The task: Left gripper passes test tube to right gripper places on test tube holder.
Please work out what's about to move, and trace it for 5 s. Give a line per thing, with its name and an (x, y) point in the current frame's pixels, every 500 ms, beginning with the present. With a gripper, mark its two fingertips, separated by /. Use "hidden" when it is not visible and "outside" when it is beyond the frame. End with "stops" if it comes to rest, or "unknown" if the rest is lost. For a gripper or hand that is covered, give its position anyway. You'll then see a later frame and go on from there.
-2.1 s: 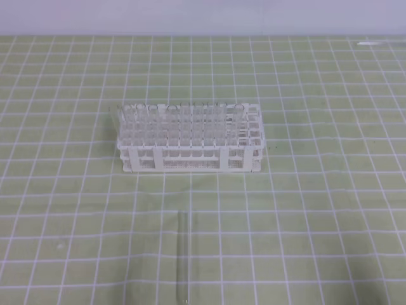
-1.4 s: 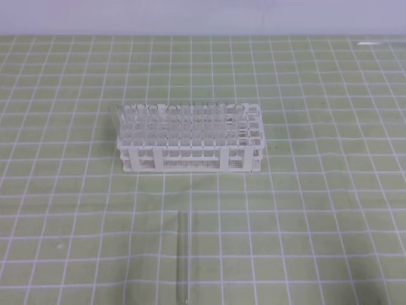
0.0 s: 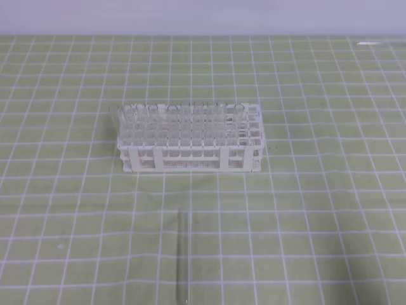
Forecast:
left gripper: outside outside outside (109, 224)/(108, 211) (152, 245)/(149, 236) (195, 267)/(189, 261) (207, 271)/(183, 267) (207, 281)/(174, 277) (198, 292)/(167, 287) (197, 285)/(168, 280) (191, 285)/(168, 280)

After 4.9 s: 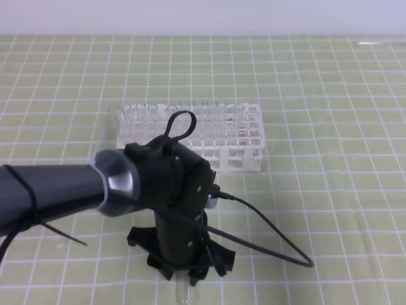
clear glass test tube: (183, 258) (181, 259) (185, 257) (192, 236) (178, 194) (108, 193) (98, 185) (129, 173) (152, 160) (157, 154) (162, 158)
left gripper: (193, 285)/(168, 280) (182, 284)/(169, 280) (183, 281)/(171, 276) (187, 261)/(176, 255) (173, 217)/(169, 202) (117, 231)/(102, 220) (115, 221)/(99, 208) (141, 205)/(126, 191) (162, 192)/(147, 178) (167, 186)/(153, 173) (172, 191)/(158, 178)
right gripper: outside outside outside outside (391, 201)/(394, 189) (383, 149)/(388, 133) (266, 144)/(271, 131) (216, 161)/(223, 149) (198, 150)/(227, 126) (173, 127)/(217, 98) (146, 124)/(192, 96)

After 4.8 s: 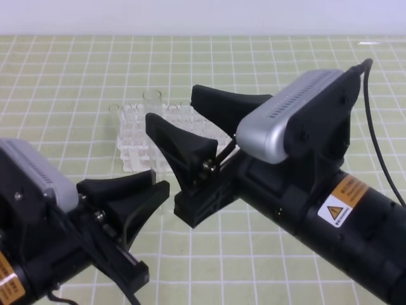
clear glass test tube: (157, 154) (171, 165) (180, 171) (181, 170) (184, 167) (181, 170) (198, 167) (208, 166) (206, 171) (228, 150) (263, 119)
left gripper: (167, 186)/(153, 173) (179, 198)/(165, 185) (187, 204)/(173, 191) (187, 204)/(173, 191) (187, 204)/(173, 191) (188, 206)/(173, 190) (145, 211)/(132, 193) (62, 246)/(50, 226) (70, 289)/(57, 271) (91, 304)/(80, 292) (92, 304)/(81, 294)
right gripper: (148, 121)/(193, 93) (143, 128)/(189, 100) (140, 131)/(186, 104) (144, 127)/(181, 105) (150, 124)/(167, 112) (146, 126)/(161, 116) (162, 125)/(177, 114) (171, 125)/(185, 115) (170, 129)/(184, 119) (197, 109)/(212, 99) (236, 76)/(251, 68)

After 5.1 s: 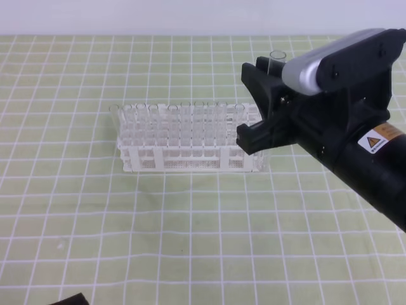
clear glass test tube: (270, 113) (278, 105) (263, 101) (255, 101) (247, 102) (251, 103) (247, 102) (244, 102) stops
right gripper: (244, 69)/(259, 62) (252, 63)/(268, 55) (243, 62)/(256, 57) (236, 66)/(249, 60) (230, 69)/(241, 64) (235, 70)/(247, 66) (231, 71)/(242, 66) (228, 71)/(239, 67) (228, 78)/(239, 73) (228, 77)/(239, 73) (228, 74)/(239, 70)

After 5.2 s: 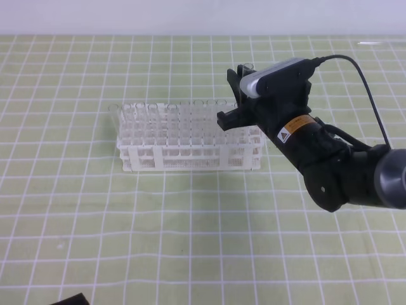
clear glass test tube: (244, 104) (244, 105) (244, 107) (245, 109) (245, 131) stops
right gripper: (228, 72)/(239, 68) (229, 75)/(240, 70) (230, 77)/(240, 72) (230, 79)/(241, 74) (232, 78)/(246, 72) (227, 67)/(249, 58) (303, 41)/(312, 34) outside outside outside outside

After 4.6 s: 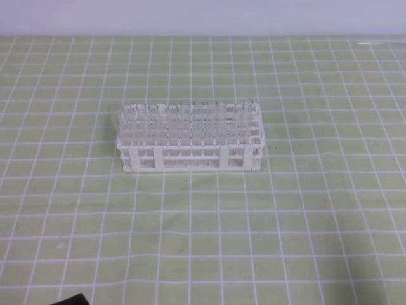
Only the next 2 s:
left gripper: (92, 304)/(81, 294) (92, 304)/(81, 295) (92, 304)/(81, 295) (46, 263)/(35, 252) outside

